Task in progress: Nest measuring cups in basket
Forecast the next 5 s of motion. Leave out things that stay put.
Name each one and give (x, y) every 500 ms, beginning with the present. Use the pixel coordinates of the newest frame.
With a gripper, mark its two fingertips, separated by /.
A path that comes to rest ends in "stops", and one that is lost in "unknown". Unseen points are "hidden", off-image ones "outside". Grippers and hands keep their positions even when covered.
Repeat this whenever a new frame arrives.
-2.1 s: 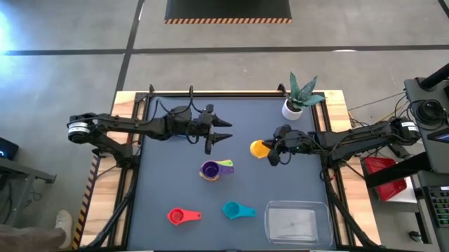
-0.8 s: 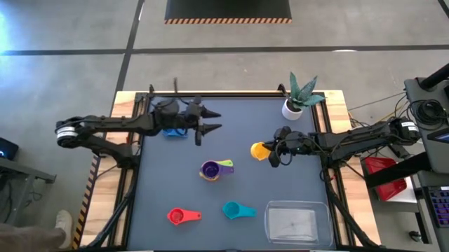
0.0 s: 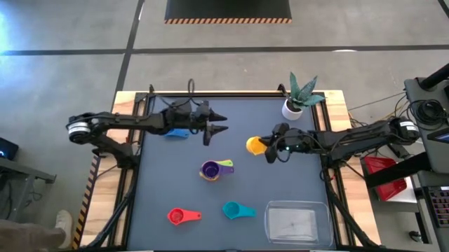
yellow measuring cup: (260, 145) (251, 139) (252, 137) (254, 135) (259, 140) (260, 142) (259, 142) (257, 141) (257, 139) (255, 137) (245, 134)
robot's left gripper: (227, 120)/(228, 127) (238, 128)/(239, 135) (239, 126)/(240, 133) (236, 127)/(237, 134) (228, 127)/(229, 134) (227, 130)/(227, 137) (227, 133)/(228, 140) (227, 134)/(228, 141) (227, 134)/(227, 141) (227, 131)/(228, 138) (230, 122)/(233, 132)
robot's right gripper: (259, 138)/(259, 138) (252, 132)/(252, 132) (252, 127)/(252, 127) (256, 129)/(256, 129) (261, 133)/(261, 133) (261, 136)/(261, 136) (259, 135)/(259, 135) (258, 135)/(258, 135) (258, 135)/(258, 135) (258, 130)/(258, 130) (246, 128)/(246, 128)

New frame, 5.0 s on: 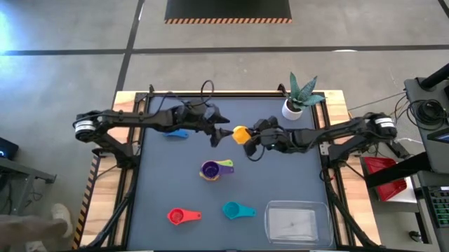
yellow measuring cup: (245, 134) (236, 133) (228, 133) (221, 138) (214, 153) (217, 161) (220, 168) stops
robot's left gripper: (230, 122)/(233, 132) (225, 123)/(229, 130) (223, 126)/(225, 129) (217, 132)/(217, 132) (207, 150)/(207, 150) (207, 159)/(207, 159) (209, 164)/(210, 165) (205, 165)/(209, 171) (178, 197)/(177, 205) (181, 200)/(178, 211) (205, 199)/(202, 212)
robot's right gripper: (246, 128)/(246, 128) (235, 124)/(235, 124) (231, 125)/(231, 125) (233, 126)/(235, 123) (248, 128)/(252, 122) (250, 131)/(254, 125) (250, 132)/(255, 126) (250, 137)/(255, 130) (251, 145)/(255, 138) stops

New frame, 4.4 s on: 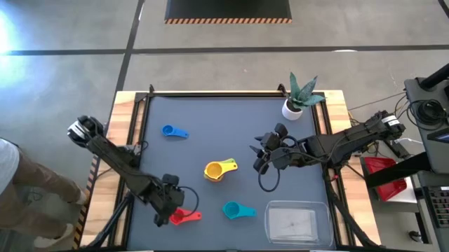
teal measuring cup: (237, 210) (237, 210) (237, 210) (237, 210) (237, 210) (237, 210) (237, 210) (237, 210) (237, 210) (236, 209) (232, 196)
robot's left gripper: (178, 200)/(175, 211) (200, 199)/(197, 212) (211, 196)/(208, 208) (202, 179)/(200, 192) (195, 173)/(192, 186) stops
robot's right gripper: (250, 145)/(254, 138) (250, 145)/(254, 139) (249, 161)/(251, 154) (238, 202)/(238, 194) (238, 219)/(238, 207) (240, 218)/(240, 201) (238, 218)/(238, 201) (240, 221)/(240, 204) (241, 218)/(241, 206) (241, 214)/(241, 208) (239, 206)/(239, 199)

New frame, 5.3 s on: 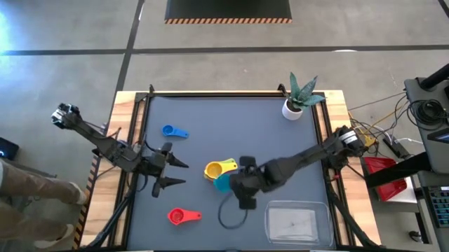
teal measuring cup: (227, 182) (220, 165) (220, 166) stops
robot's left gripper: (189, 168)/(186, 181) (184, 161)/(183, 173) (186, 163)/(184, 175) (184, 167)/(182, 179) (177, 190)/(175, 201) (175, 199)/(173, 209) (175, 199)/(174, 210) (174, 200)/(174, 206) (173, 200)/(172, 209) (177, 205)/(176, 216) (179, 207)/(179, 210)
robot's right gripper: (235, 188)/(235, 181) (226, 168)/(225, 161) (227, 168)/(225, 162) (228, 170)/(226, 160) (235, 174)/(234, 163) (238, 178)/(238, 167) stops

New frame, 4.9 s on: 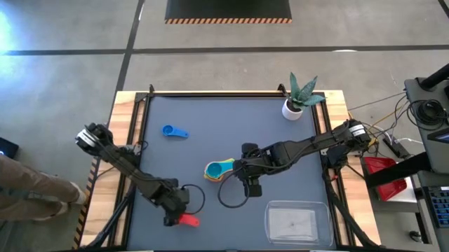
red measuring cup: (182, 219) (190, 206) (201, 183) (211, 169) (219, 165) (220, 162) (220, 172) stops
robot's left gripper: (178, 205)/(178, 212) (185, 203)/(185, 203) (198, 175)/(198, 175) (208, 164)/(208, 164) (213, 161)/(214, 161) (212, 161)/(214, 165) (210, 161)/(211, 168) (176, 129)/(179, 137) (167, 128)/(171, 135) (172, 131)/(173, 134) (184, 145)/(184, 145)
robot's right gripper: (239, 179)/(238, 167) (240, 179)/(239, 168) (240, 181)/(239, 169) (245, 178)/(245, 167) (249, 176)/(249, 165) (249, 177)/(249, 165) (249, 176)/(249, 165) (248, 176)/(249, 165) (249, 177)/(249, 166) (249, 178)/(249, 167) (250, 174)/(251, 162)

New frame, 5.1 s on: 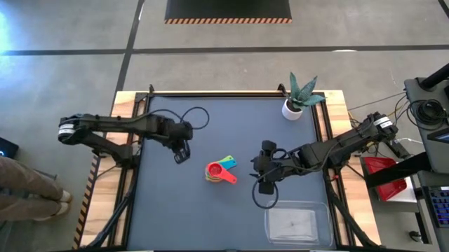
blue measuring cup: hidden (177, 130) (177, 130) (177, 128) (179, 131) (180, 134) (194, 148) (208, 158) (220, 167) (221, 171) (223, 176)
robot's left gripper: (184, 145)/(184, 145) (174, 127)/(174, 128) (171, 124)/(173, 131) (169, 125)/(170, 130) (171, 129)/(171, 130) (174, 133)/(174, 133) (185, 144)/(185, 144) (200, 155)/(200, 155) (210, 162)/(210, 162) (213, 165)/(213, 165) (215, 170)/(215, 170)

